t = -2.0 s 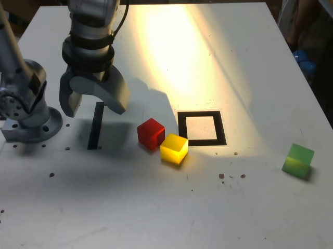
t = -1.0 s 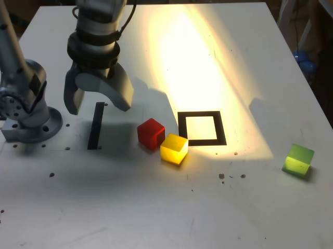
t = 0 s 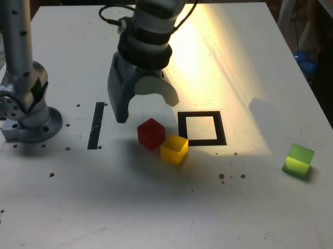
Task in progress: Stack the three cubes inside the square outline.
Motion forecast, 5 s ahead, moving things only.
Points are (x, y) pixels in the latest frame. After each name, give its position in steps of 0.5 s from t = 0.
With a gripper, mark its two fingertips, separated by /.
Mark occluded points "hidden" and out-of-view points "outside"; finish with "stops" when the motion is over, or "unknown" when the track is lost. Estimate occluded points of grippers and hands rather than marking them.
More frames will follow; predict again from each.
red cube: (151, 134) (151, 134) (151, 134) (151, 134) (151, 134) (160, 118) (180, 108) (195, 114) (199, 118) (200, 120) (202, 122)
gripper: (164, 113)/(121, 113) (171, 133)/(129, 133) (166, 140)/(128, 139) (161, 141)/(133, 141) (156, 144)/(140, 144) (164, 127)/(150, 127) (186, 115)/(171, 113) (201, 123)/(186, 120) (204, 130)/(189, 125) (229, 133)/(188, 121) (229, 132)/(186, 119)

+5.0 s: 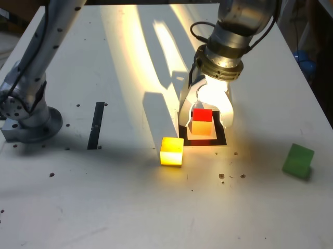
yellow cube: (172, 151) (172, 151) (172, 151) (172, 151) (172, 151) (170, 151) (166, 150) (173, 133) (186, 106) (199, 101) (206, 107)
gripper: (229, 132)/(186, 119) (221, 114)/(176, 104) (195, 135)/(146, 124) (181, 161)/(134, 148) (186, 171)/(143, 157) (177, 170)/(149, 161) (169, 162)/(154, 157) (169, 152)/(154, 148) (188, 114)/(173, 111) (207, 112)/(193, 109) (237, 121)/(192, 110)

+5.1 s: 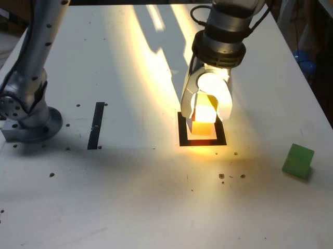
green cube: (298, 161) (298, 161) (298, 161) (298, 161) (298, 161) (296, 160) (293, 159) (290, 158) (271, 129) (240, 92) (215, 86)
gripper: (237, 122)/(191, 110) (235, 108)/(189, 98) (272, 88)/(221, 76) (314, 128)/(258, 111) (323, 166)/(269, 145) (320, 181)/(272, 161) (306, 182)/(273, 167) (290, 176)/(272, 168) (283, 149)/(265, 142) (245, 102)/(226, 98) (219, 102)/(201, 98)

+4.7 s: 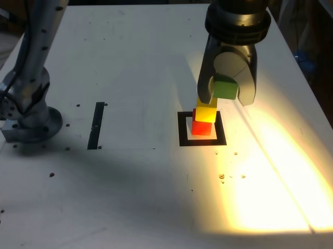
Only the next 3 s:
green cube: (226, 85) (207, 87) (208, 88) (209, 92) stops
gripper: (234, 101)/(216, 97) (214, 103)/(196, 99) (215, 103)/(198, 100) (213, 106)/(197, 103) (243, 115)/(194, 104) (226, 97)/(177, 88) (162, 91)/(113, 82)

